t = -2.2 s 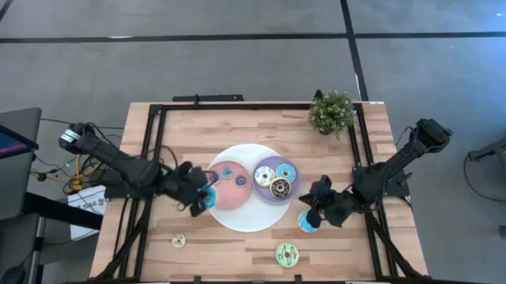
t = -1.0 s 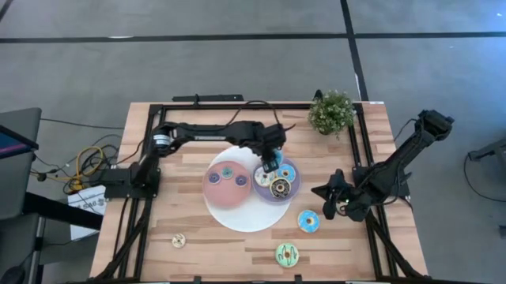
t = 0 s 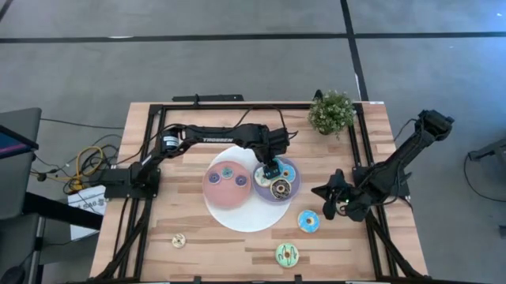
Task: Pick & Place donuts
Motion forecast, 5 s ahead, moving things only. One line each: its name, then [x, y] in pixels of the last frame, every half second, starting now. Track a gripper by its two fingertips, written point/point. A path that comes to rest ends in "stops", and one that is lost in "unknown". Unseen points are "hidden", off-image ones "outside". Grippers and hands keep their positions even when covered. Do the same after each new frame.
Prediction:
small green donut: hidden hidden hidden hidden hidden [331, 209] [331, 209] hidden hidden hidden [249, 172]
robot's left gripper: [271, 160]/[274, 169] [270, 155]/[274, 165] [260, 149]/[263, 159] [227, 147]/[230, 159] [209, 170]/[213, 182] [212, 168]/[214, 180] [212, 171]/[214, 182] [211, 171]/[213, 183] [211, 171]/[213, 183] [211, 171]/[213, 182] [207, 166]/[210, 177]
robot's right gripper: [312, 190]/[312, 190] [312, 190]/[312, 190] [312, 191]/[312, 191] [311, 191]/[311, 191] [309, 190]/[309, 190] [305, 192]/[309, 186] [327, 208]/[339, 203] [325, 213]/[337, 208] [327, 212]/[336, 208] [315, 201]/[320, 198] [253, 180]/[257, 175]

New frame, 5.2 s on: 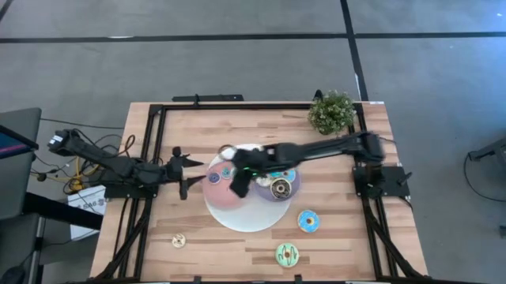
small green donut: [249, 172] hidden hidden hidden [229, 192] stops
robot's left gripper: [204, 164]/[206, 175] [202, 164]/[205, 176] [202, 165]/[205, 176] [203, 168]/[205, 180] [210, 175]/[210, 187] [195, 206]/[197, 215] [195, 219]/[200, 228] [183, 222]/[192, 235] [171, 231]/[184, 240] [171, 236]/[184, 244] [171, 239]/[184, 247]
robot's right gripper: [235, 181]/[239, 175] [229, 196]/[232, 189] [231, 197]/[237, 186] [255, 191]/[258, 177] [298, 194]/[303, 183] [301, 197]/[304, 186] stops

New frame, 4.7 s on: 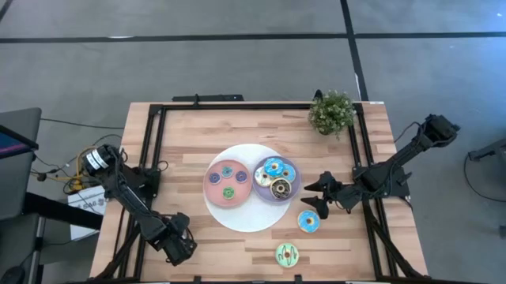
robot's left gripper: [170, 238]/[182, 247] [173, 239]/[183, 246] [179, 229]/[187, 235] [212, 190]/[219, 196] [215, 191]/[221, 198] [215, 190]/[223, 198] [213, 176]/[219, 187] [206, 172]/[210, 182] [215, 178]/[216, 185] stops
robot's right gripper: [301, 200]/[304, 189] [301, 200]/[304, 189] [301, 200]/[304, 189] [301, 200]/[304, 189] [301, 200]/[304, 189] [301, 200]/[304, 189] [301, 199]/[304, 189] [299, 198]/[303, 188] [307, 204]/[314, 193] [312, 223]/[318, 211] [310, 221]/[315, 211]

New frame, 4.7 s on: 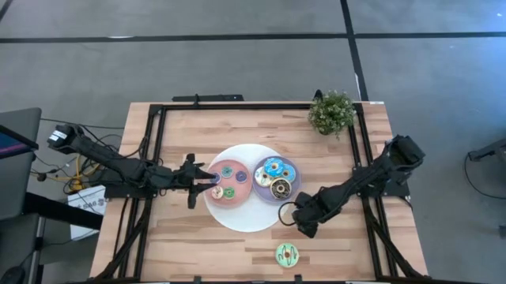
robot's left gripper: [217, 177]/[217, 184] [216, 177]/[217, 184] [216, 177]/[217, 184] [216, 177]/[217, 184] [216, 177]/[217, 183] [216, 177]/[217, 183] [216, 177]/[217, 183] [216, 177]/[217, 183] [216, 177]/[217, 183] [215, 168]/[216, 174] [214, 169]/[214, 170]
robot's right gripper: [309, 221]/[316, 209] [309, 221]/[312, 212] [307, 212]/[309, 206] [299, 169]/[301, 165] [294, 173]/[296, 169] [292, 175]/[295, 169] [292, 175]/[297, 166] [294, 175]/[299, 165] [302, 180]/[307, 169] [309, 196]/[314, 185] [309, 207]/[315, 196]

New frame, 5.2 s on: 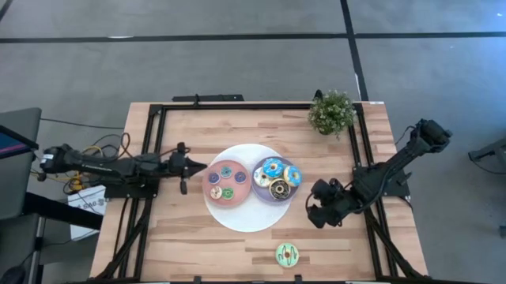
robot's left gripper: [208, 166]/[208, 166] [199, 166]/[199, 166] stops
robot's right gripper: [308, 209]/[314, 198] [303, 212]/[310, 202] [297, 231]/[303, 220] [288, 247]/[294, 235] [288, 251]/[294, 240] [292, 254]/[297, 243] [287, 224]/[288, 223] [270, 184]/[271, 184] [271, 180]/[272, 178] [269, 182]/[273, 176] [268, 184]/[275, 174]

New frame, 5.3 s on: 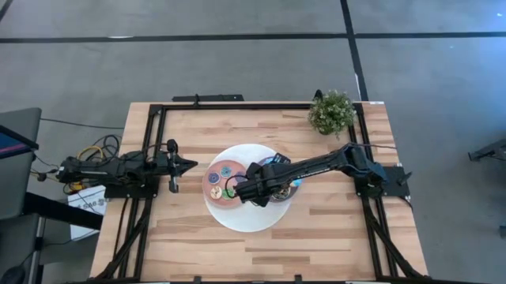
robot's right gripper: [268, 181]/[274, 172] [288, 181]/[290, 177] [292, 186]/[292, 186] [302, 179]/[302, 179] [310, 175]/[310, 175] [317, 171]/[317, 171] stops

